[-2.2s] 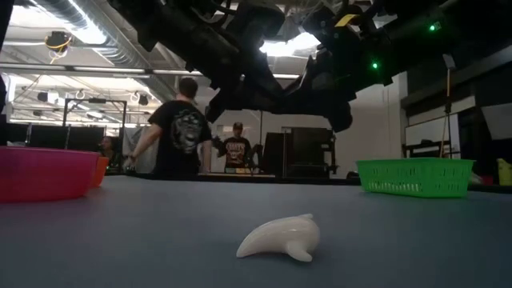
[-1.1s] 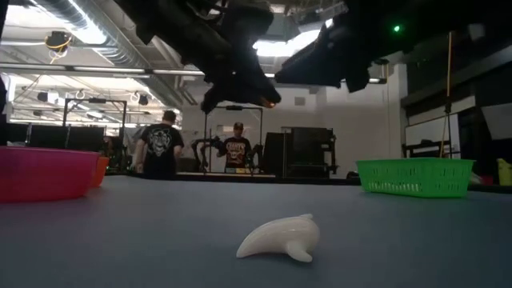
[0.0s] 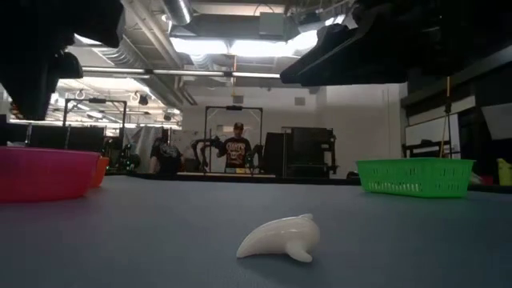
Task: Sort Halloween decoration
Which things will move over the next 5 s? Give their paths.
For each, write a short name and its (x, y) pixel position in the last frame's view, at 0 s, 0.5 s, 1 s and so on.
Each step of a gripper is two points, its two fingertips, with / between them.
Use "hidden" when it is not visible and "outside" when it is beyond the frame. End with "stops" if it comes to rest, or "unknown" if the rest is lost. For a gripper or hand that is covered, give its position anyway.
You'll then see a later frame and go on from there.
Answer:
robot's left gripper: (33, 122)/(28, 119) (45, 125)/(35, 118) (47, 125)/(35, 117) (47, 125)/(36, 117) (47, 125)/(36, 117) (42, 124)/(29, 116) (42, 124)/(29, 116) (52, 123)/(41, 115) (56, 122)/(45, 114) stops
robot's right gripper: (300, 79)/(282, 79) (299, 74)/(284, 82) (392, 52)/(336, 88) outside/(348, 29) (434, 50)/(369, 85) (466, 65)/(379, 87) (348, 17)/(283, 61) (311, 194)/(247, 161) (325, 224)/(269, 183) (315, 255)/(263, 211) (315, 255)/(265, 215)

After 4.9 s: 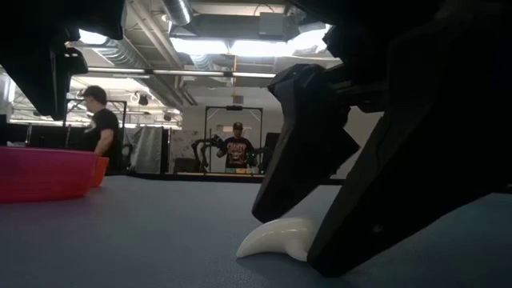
white ghost figurine: (282, 238) (282, 238) (278, 235) (276, 234) (276, 234) (243, 201) (237, 200) (231, 199) (233, 190) (265, 145) (298, 101)
robot's right gripper: (317, 257)/(264, 214) (308, 249)/(272, 221) (299, 244)/(272, 222) (297, 242)/(273, 222) (297, 242)/(272, 222) (270, 204)/(250, 191) (270, 203)/(249, 190) (248, 202)/(237, 191) (239, 203)/(234, 194) (241, 198)/(235, 189) (302, 107)/(292, 107)

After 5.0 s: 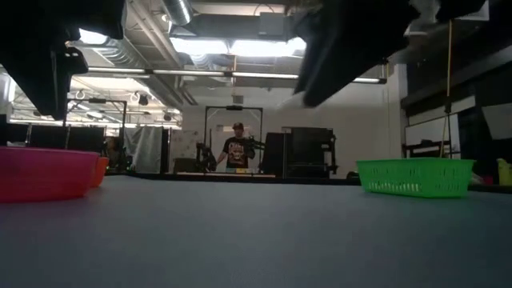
white ghost figurine: (298, 101) (339, 111) (381, 121) (406, 139) (410, 146) (411, 162) hidden hidden hidden hidden hidden
robot's left gripper: (56, 122)/(46, 114) (57, 122)/(47, 114) (57, 122)/(47, 114) (57, 122)/(47, 114) (57, 122)/(47, 114) (57, 122)/(47, 114) (82, 116)/(76, 106) (211, 72)/(211, 56) (262, 50)/(264, 41) outside outside
robot's right gripper: (302, 107)/(292, 107) (364, 76)/(355, 74) (378, 98)/(373, 92) (413, 146)/(408, 139) (416, 149)/(411, 142) (418, 151)/(409, 140) (426, 150)/(413, 136) (386, 124)/(383, 121) (292, 42)/(292, 42) outside outside

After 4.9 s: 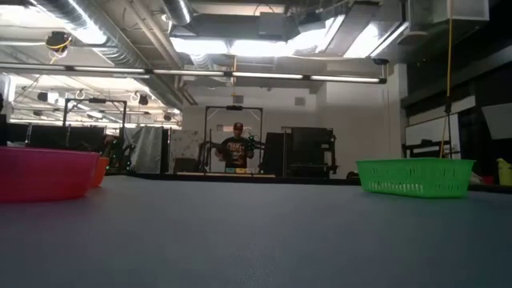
robot's left gripper: outside outside (132, 17)/(132, 17) (123, 36)/(123, 36) (129, 40)/(129, 40) (135, 54)/(135, 54) (138, 73)/(138, 73) stops
robot's right gripper: outside outside (410, 10)/(409, 11) (419, 42)/(419, 43) (411, 66)/(411, 67) (411, 64)/(411, 64) (412, 76)/(411, 77) stops

